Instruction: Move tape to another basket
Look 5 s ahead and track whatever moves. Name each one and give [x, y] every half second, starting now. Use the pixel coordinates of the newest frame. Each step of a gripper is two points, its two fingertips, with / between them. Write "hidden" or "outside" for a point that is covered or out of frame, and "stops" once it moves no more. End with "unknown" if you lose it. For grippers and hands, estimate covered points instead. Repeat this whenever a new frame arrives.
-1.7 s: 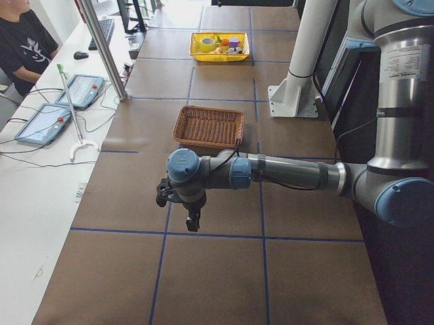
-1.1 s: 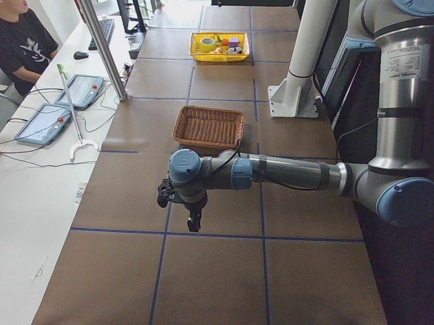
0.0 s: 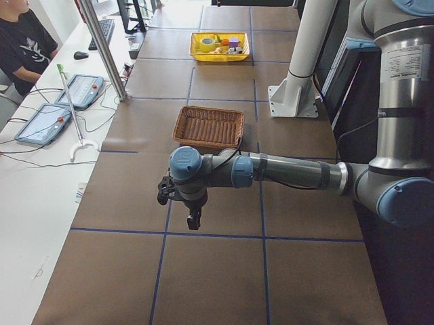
yellow tape roll: [207, 45] [207, 45] [207, 45] [207, 45] [207, 45] [207, 45] [207, 44] [207, 44] [211, 43] [215, 43] [220, 42]
robot's left gripper: [197, 224]/[202, 200] [197, 221]/[202, 198] [197, 217]/[202, 194] [197, 216]/[202, 192] [197, 214]/[202, 191] [198, 213]/[203, 189] [198, 212]/[203, 189] [197, 211]/[202, 187] [196, 198]/[199, 175] [193, 161]/[194, 138] [195, 118]/[195, 96]
robot's right gripper: [224, 13]/[223, 8] [223, 13]/[222, 8] [220, 23]/[218, 19] [216, 35]/[212, 30] [214, 43]/[209, 38] [212, 46]/[208, 42] [211, 47]/[208, 45] [208, 45]/[207, 44] [207, 38]/[206, 37] [214, 43]/[214, 43] [224, 48]/[224, 49]

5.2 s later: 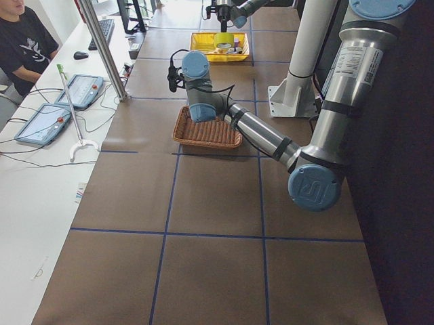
yellow tape roll: [224, 41] [231, 36] [236, 33] [240, 30] [243, 28] [243, 28] [245, 29] [246, 31] [246, 33] [247, 35] [245, 38]
robot's left gripper: [199, 101]/[199, 79] [216, 68]/[213, 47] [231, 40]/[227, 19] [239, 35]/[235, 15] [241, 33]/[238, 14] [244, 34]/[242, 15] [247, 34]/[245, 15] [248, 33]/[246, 14] [248, 32]/[246, 14] [248, 31]/[246, 17] [247, 26]/[247, 26]
robot's right gripper: [228, 47]/[228, 48] [237, 45]/[237, 47] [247, 43]/[247, 46] [248, 42]/[249, 45] [248, 39]/[249, 42] [248, 39]/[249, 42] [251, 41]/[251, 44] [252, 42]/[253, 45] [254, 43]/[254, 46] [254, 45]/[254, 48] [251, 42]/[253, 53]

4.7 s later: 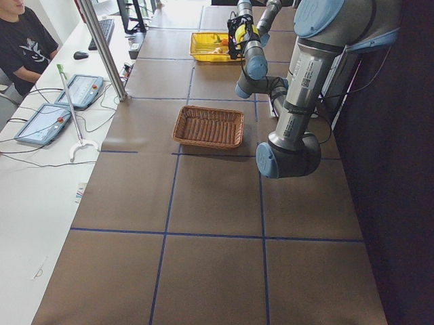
yellow tape roll: [247, 36] [244, 40] [240, 44] [230, 66] [221, 91] [218, 106] [216, 121] [214, 130] stops
robot's left gripper: [248, 29]/[246, 20] [248, 26]/[248, 26] [244, 29]/[244, 29] [228, 57]/[228, 57] [220, 86]/[220, 86] [216, 108]/[215, 108] [213, 124]/[213, 124] [213, 125]/[213, 125] [213, 126]/[213, 126] [209, 128]/[206, 118] [192, 138]/[193, 122]
robot's right gripper: [253, 46]/[254, 50] [249, 39]/[252, 53] [240, 34]/[242, 48] [225, 34]/[226, 43] [216, 35]/[217, 39] [214, 29]/[215, 32] [216, 30]/[217, 31] [217, 32]/[217, 32] [217, 32]/[218, 33] [217, 32]/[218, 33] [220, 30]/[218, 28]

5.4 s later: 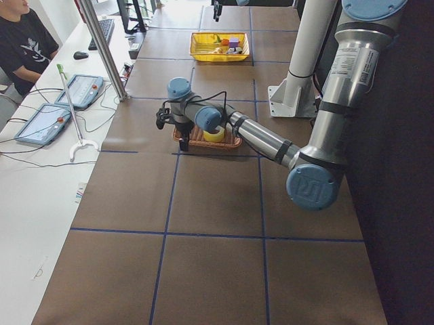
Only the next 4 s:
robot's left gripper: [180, 176]/[186, 158] [180, 215]/[190, 194] [191, 227]/[200, 204] [194, 228]/[201, 204] [197, 227]/[202, 203] [199, 228]/[204, 204] [201, 229]/[206, 205] [202, 231]/[207, 207] [202, 233]/[207, 208]
robot's right gripper: [225, 22]/[222, 20] [230, 14]/[226, 10] [232, 11]/[230, 7] [232, 9]/[230, 4] [229, 10]/[227, 5] stops

